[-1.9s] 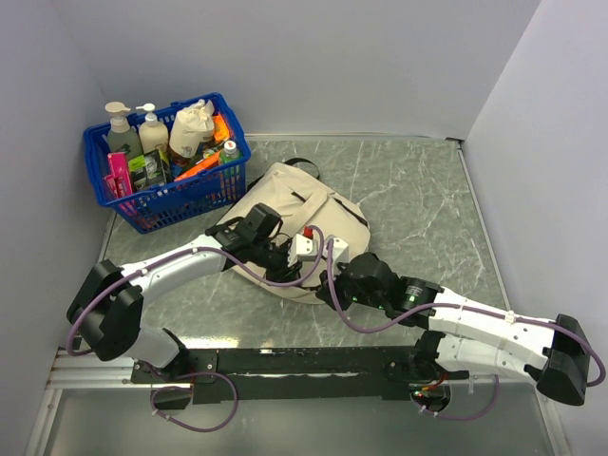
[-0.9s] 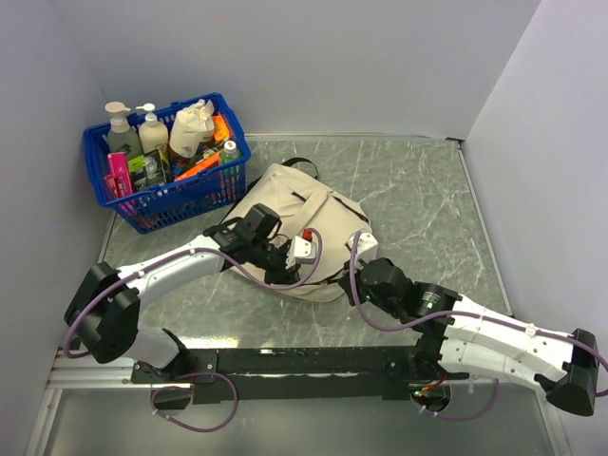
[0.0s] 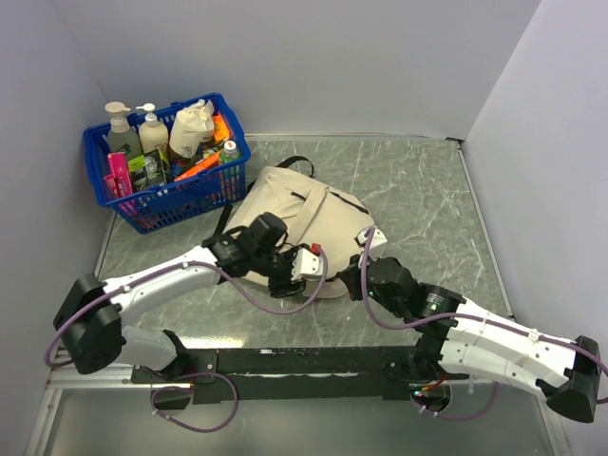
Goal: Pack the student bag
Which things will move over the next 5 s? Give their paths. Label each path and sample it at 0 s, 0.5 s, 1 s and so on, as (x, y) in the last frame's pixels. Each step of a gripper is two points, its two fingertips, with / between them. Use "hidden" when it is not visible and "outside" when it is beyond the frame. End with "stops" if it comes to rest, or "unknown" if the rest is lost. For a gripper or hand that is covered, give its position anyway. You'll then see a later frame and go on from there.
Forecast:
robot's left gripper: (304, 274)/(302, 295) (323, 267)/(324, 279) (328, 274)/(328, 286) (325, 287)/(325, 299) (326, 276)/(327, 288) (326, 286)/(326, 297) (327, 290)/(327, 290) (322, 306)/(322, 306) (337, 274)/(337, 277) (350, 271)/(351, 274) (354, 273)/(354, 277)
robot's right gripper: (341, 273)/(341, 273) (344, 270)/(344, 270) (343, 271)/(343, 271) (343, 270)/(343, 270) (343, 269)/(343, 269) (343, 269)/(343, 269) (347, 267)/(347, 267) (367, 249)/(367, 249) (356, 246)/(356, 246) (350, 257)/(350, 257) (350, 257)/(350, 257)

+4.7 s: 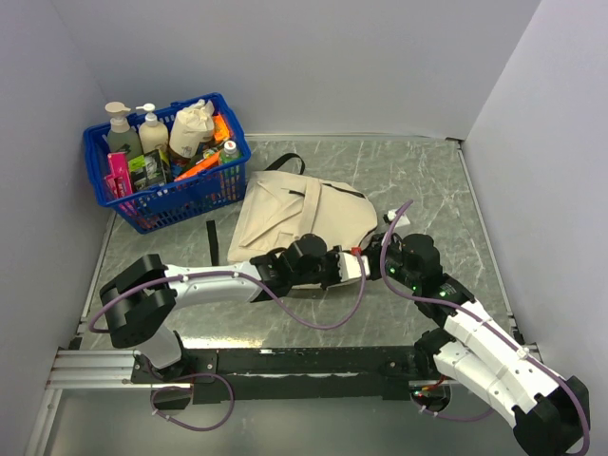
robot's left gripper: (352, 267)/(353, 271) (349, 276)/(350, 280) (348, 266)/(352, 277) (338, 260)/(343, 272) (350, 273)/(352, 282) (351, 276)/(351, 276) (352, 288)/(352, 288) (348, 306)/(348, 306) (334, 249)/(339, 259) (342, 265)/(344, 271) (323, 253)/(323, 254)
robot's right gripper: (350, 257)/(350, 257) (350, 257)/(350, 257) (351, 257)/(351, 257) (351, 258)/(351, 258) (351, 259)/(351, 259) (352, 260)/(352, 260) (358, 257)/(358, 257) (368, 241)/(368, 241) (358, 254)/(358, 254) (332, 283)/(333, 282) (353, 252)/(370, 251)

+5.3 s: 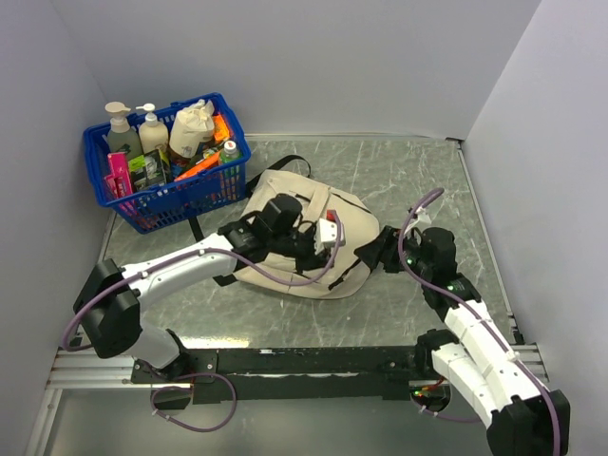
robot's left gripper: (333, 263)/(333, 266) (333, 269)/(332, 297) (331, 283)/(332, 295) (334, 284)/(334, 284) (331, 282)/(331, 282) (317, 290)/(317, 290) (319, 279)/(319, 279) (334, 267)/(334, 267) (334, 265)/(334, 265) (330, 264)/(330, 264) (323, 252)/(326, 268)
robot's right gripper: (356, 250)/(372, 252) (356, 247)/(369, 250) (356, 244)/(366, 247) (357, 246)/(363, 247) (363, 247)/(363, 247) (369, 238)/(369, 238) (344, 260)/(352, 256) (343, 276)/(353, 271) (336, 270)/(352, 258) (325, 269)/(338, 256) (326, 256)/(326, 256)

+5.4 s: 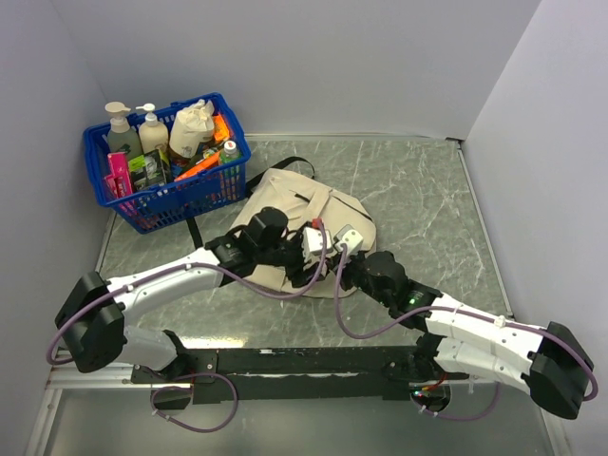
beige backpack: (300, 235) (298, 235) (298, 235) (298, 235) (298, 235) (298, 235) (304, 236) (316, 238) (328, 241) (321, 247) (314, 251)
robot's left gripper: (320, 253)/(324, 278) (326, 274)/(328, 291) (331, 275)/(334, 287) (332, 280)/(334, 289) (330, 278)/(332, 285) (332, 281)/(332, 281) (331, 280)/(331, 280) (317, 282)/(317, 282) (309, 284)/(306, 300) (348, 282)/(349, 304) (349, 276)/(353, 294)
robot's right gripper: (326, 261)/(326, 261) (325, 267)/(325, 267) (328, 267)/(328, 267) (328, 266)/(328, 266) (328, 266)/(328, 266) (330, 261)/(330, 261) (344, 249)/(344, 249) (367, 233)/(367, 233) (400, 224)/(400, 224) (360, 268)/(360, 268) (355, 273)/(355, 273)

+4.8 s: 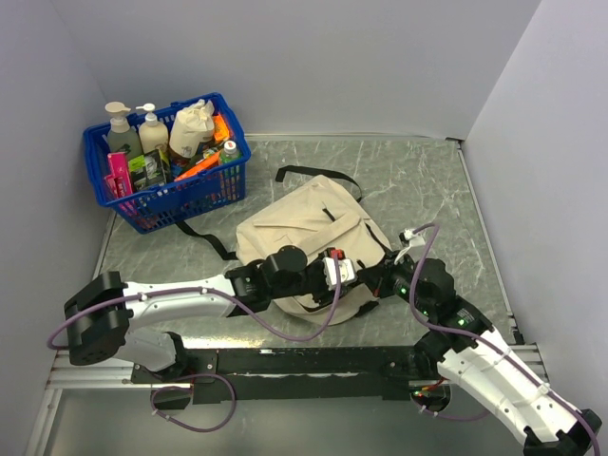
robot's left gripper: (346, 269)/(352, 288) (348, 281)/(351, 296) (347, 295)/(347, 295) (339, 298)/(339, 298) (341, 299)/(341, 299) (351, 289)/(351, 290) (357, 292)/(357, 292) (356, 284)/(358, 309) (355, 294)/(355, 299) (360, 297)/(360, 297) (366, 311)/(366, 311)
robot's right gripper: (357, 272)/(357, 272) (354, 273)/(354, 273) (359, 275)/(359, 275) (389, 258)/(389, 258) (379, 256)/(379, 256) (355, 279)/(355, 279) (360, 277)/(365, 276) (364, 273)/(364, 273) (367, 271)/(367, 271) (384, 262)/(384, 262) (388, 246)/(388, 246)

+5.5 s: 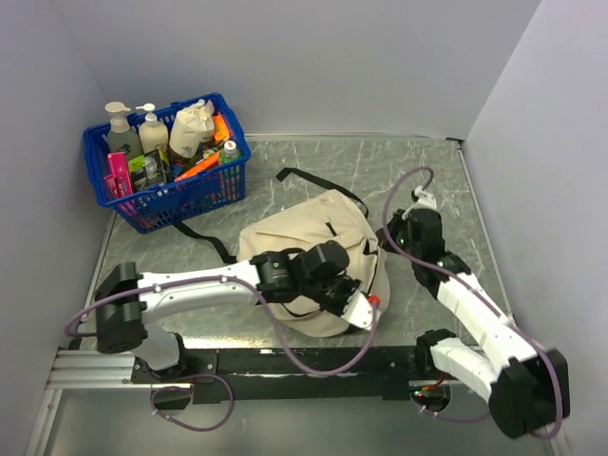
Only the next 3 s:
beige backpack: (316, 263) (301, 263) stops
robot's left gripper: (361, 308)/(361, 308) (308, 305)/(291, 336) (362, 279)/(366, 315) (359, 290)/(360, 294) (362, 295)/(362, 295) (378, 274)/(379, 310) (320, 122)/(345, 150)
robot's right gripper: (379, 231)/(379, 231) (376, 260)/(376, 260) (370, 262)/(370, 262) (370, 260)/(370, 260) (366, 252)/(366, 252) (371, 233)/(371, 233) (362, 226)/(388, 235)

